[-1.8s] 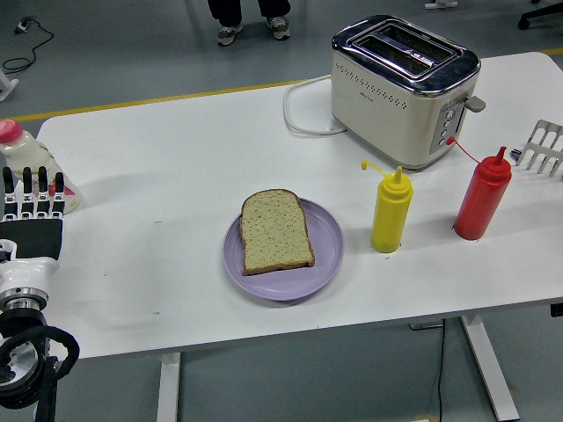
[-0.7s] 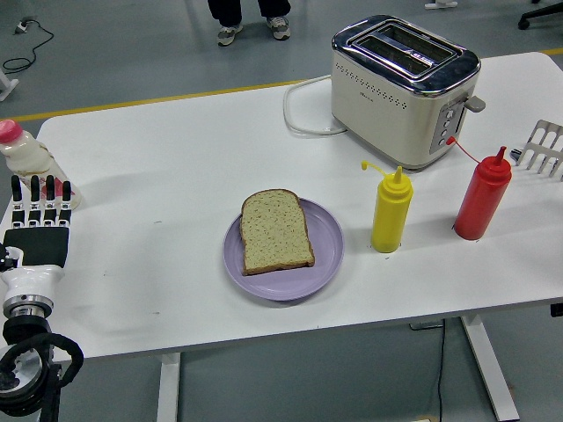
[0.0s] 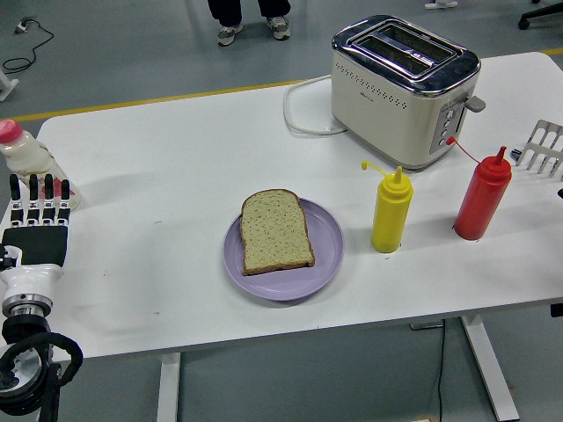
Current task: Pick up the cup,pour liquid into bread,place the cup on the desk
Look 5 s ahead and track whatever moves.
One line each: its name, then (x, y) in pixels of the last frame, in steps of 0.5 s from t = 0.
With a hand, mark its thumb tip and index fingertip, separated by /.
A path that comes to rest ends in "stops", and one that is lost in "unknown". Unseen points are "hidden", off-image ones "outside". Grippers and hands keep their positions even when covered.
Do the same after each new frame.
red squeeze bottle: (483, 196) (483, 196) (483, 196) (483, 196) (483, 196) (483, 196) (483, 196) (483, 196) (483, 193) (491, 190) (504, 186)
right hand: (559, 193)/(561, 163) (524, 216)/(555, 175) (503, 225)/(539, 174) (490, 220)/(526, 170) (474, 218)/(510, 170) (460, 211)/(497, 166) (447, 203)/(484, 159) (442, 194)/(471, 156) (442, 187)/(461, 165) (450, 179)/(466, 172) (465, 171)/(482, 170)

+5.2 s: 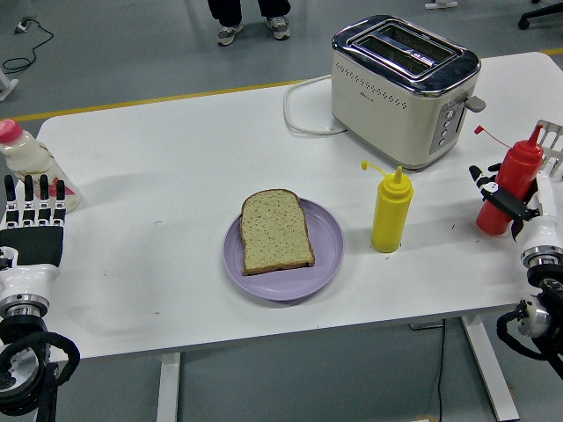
red squeeze bottle: (510, 185) (519, 171) (527, 127) (537, 60) (500, 36) (444, 40) (395, 49) (373, 62) (365, 73) (356, 90) (359, 77)
right hand: (471, 168)/(488, 169) (479, 152)/(496, 154) (485, 110)/(500, 113) (492, 45)/(501, 50) (450, 33)/(461, 37) (403, 48)/(409, 38) (376, 74)/(371, 46) (361, 88)/(342, 57) (357, 99)/(334, 70) (350, 117)/(323, 90) (352, 104)/(326, 76)

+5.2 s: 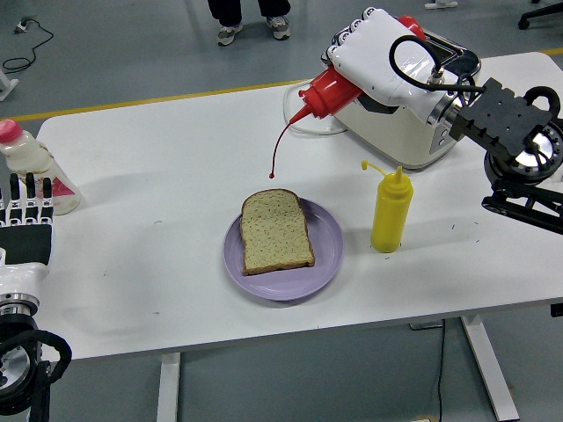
red squeeze bottle: (362, 69) (338, 113) (350, 55) (412, 2) (515, 2) (546, 31) (552, 85) (553, 126) (543, 163) (535, 180) (529, 189)
right hand: (355, 95)/(329, 67) (333, 134)/(303, 114) (333, 81)/(314, 46) (365, 2)/(374, 0) (506, 0)/(519, 0) (523, 0)/(534, 0) (530, 46)/(540, 51) (532, 91)/(541, 98) (515, 137)/(523, 145) (505, 157)/(512, 164) (500, 166)/(506, 173)

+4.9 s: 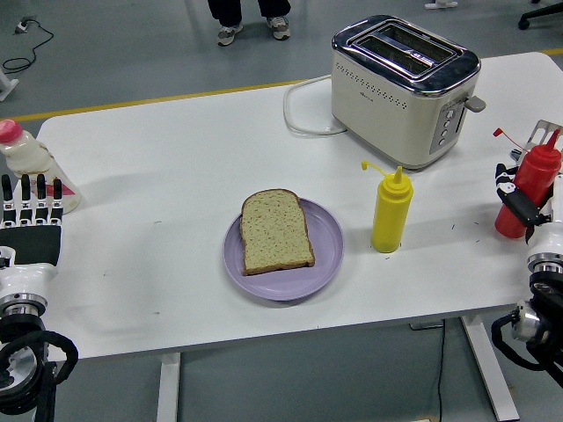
right hand: (500, 165)/(506, 172) (500, 169)/(505, 176) (494, 176)/(500, 180) (495, 178)/(512, 153) (500, 178)/(540, 148) (497, 185)/(552, 152) (506, 189)/(556, 160) (508, 197)/(559, 164) (520, 202)/(561, 169) (546, 183)/(561, 158) outside

